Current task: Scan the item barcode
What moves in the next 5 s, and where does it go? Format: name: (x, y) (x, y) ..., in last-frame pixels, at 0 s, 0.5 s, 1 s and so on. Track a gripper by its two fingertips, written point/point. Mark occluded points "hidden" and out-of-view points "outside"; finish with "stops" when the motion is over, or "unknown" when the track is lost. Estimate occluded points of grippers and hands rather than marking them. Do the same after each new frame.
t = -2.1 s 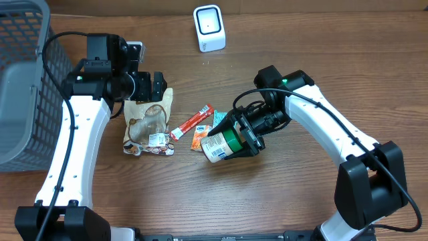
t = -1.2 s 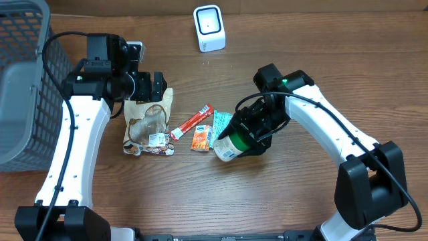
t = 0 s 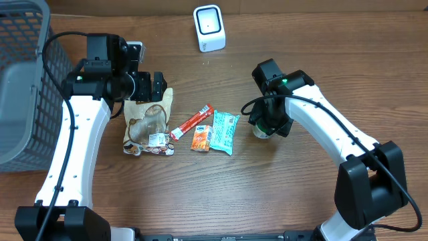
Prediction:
white jar with green lid: (263, 127) (261, 108) (258, 50) (245, 12) hidden hidden (208, 10) hidden hidden hidden (348, 81)
robot's right gripper: (257, 124)/(276, 131) (252, 107)/(273, 108) (250, 57)/(274, 55) (232, 13)/(256, 12) outside outside (201, 9)/(218, 8) (201, 12)/(217, 11) (205, 2)/(223, 2) (313, 16)/(334, 23) (342, 80)/(359, 90)

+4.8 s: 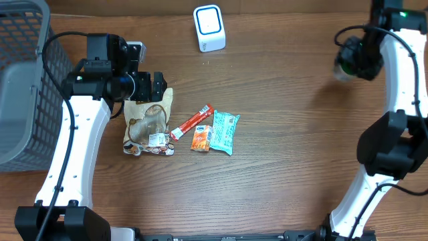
white jar with green lid: (348, 67) (348, 103) (348, 103) (348, 103) hidden (348, 103) stops
small orange packet: (201, 138) (201, 138) (201, 138) (201, 138) (201, 138) (201, 138) (201, 138) (217, 131) (233, 123) (249, 116) (260, 119)
robot's right gripper: (337, 62)/(356, 72) (337, 99)/(354, 110) (345, 77)/(374, 94) (314, 69)/(328, 76) (251, 94)/(267, 96) (211, 136)/(226, 134) (202, 143)/(216, 142) (208, 141)/(209, 141) (212, 129)/(212, 129) (256, 114)/(256, 114) (282, 116)/(282, 116)

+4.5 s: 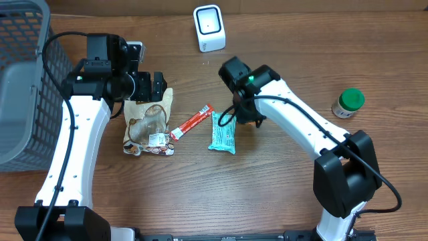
small orange packet: (249, 116) (260, 119) (272, 122) (284, 125) (284, 125) (283, 123) (275, 113) (255, 113) (247, 119) (255, 66) (221, 18)
robot's right gripper: (256, 114)/(256, 114) (282, 116)/(282, 116) (275, 119)/(286, 116) (269, 122)/(295, 117) (273, 117)/(286, 117) (282, 121)/(283, 121) (271, 106)/(271, 106) (256, 112)/(256, 112) (247, 119)/(247, 119) (258, 68)/(258, 68) (222, 19)/(222, 19)

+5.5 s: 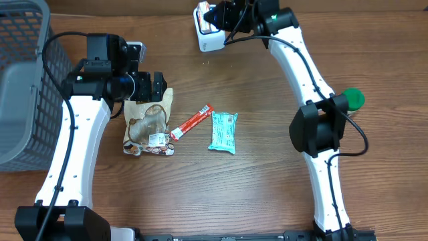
small orange packet: (205, 17) (205, 13) (206, 15) (205, 22) (227, 41) (265, 79) (293, 104) (296, 106) (303, 105) (309, 105) (315, 106)
robot's right gripper: (206, 17)/(206, 17) (207, 14)/(207, 14) (207, 20)/(207, 20) (206, 23)/(206, 23) (222, 25)/(222, 25) (272, 83)/(272, 83) (289, 104)/(307, 103) (266, 102)/(288, 101) (266, 108)/(287, 109) (277, 95)/(299, 98) (210, 120)/(233, 116)

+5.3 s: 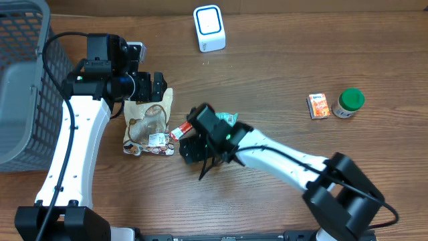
robot's right gripper: (183, 152)/(205, 144) (187, 156)/(215, 148) (197, 156)/(226, 149) (228, 137)/(257, 140) (231, 131)/(255, 135) (230, 132)/(250, 136) (200, 159)/(221, 157) (200, 156)/(220, 150) (235, 117)/(253, 116) (221, 139)/(240, 137) (221, 136)/(240, 132)

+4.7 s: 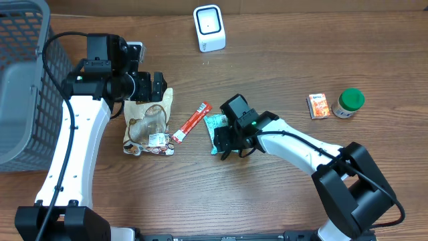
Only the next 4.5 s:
teal packet: (221, 133) (221, 134) (218, 131) (217, 132) (217, 132) (183, 72) (211, 15) (209, 23) (207, 32) (209, 28)
robot's right gripper: (216, 144)/(235, 141) (210, 132)/(228, 126) (214, 148)/(227, 140) (218, 148)/(226, 142) (219, 140)/(219, 139) (194, 97)/(195, 96) (211, 20)/(211, 20) (203, 23)/(203, 23) (209, 38)/(209, 38) (210, 34)/(211, 34)

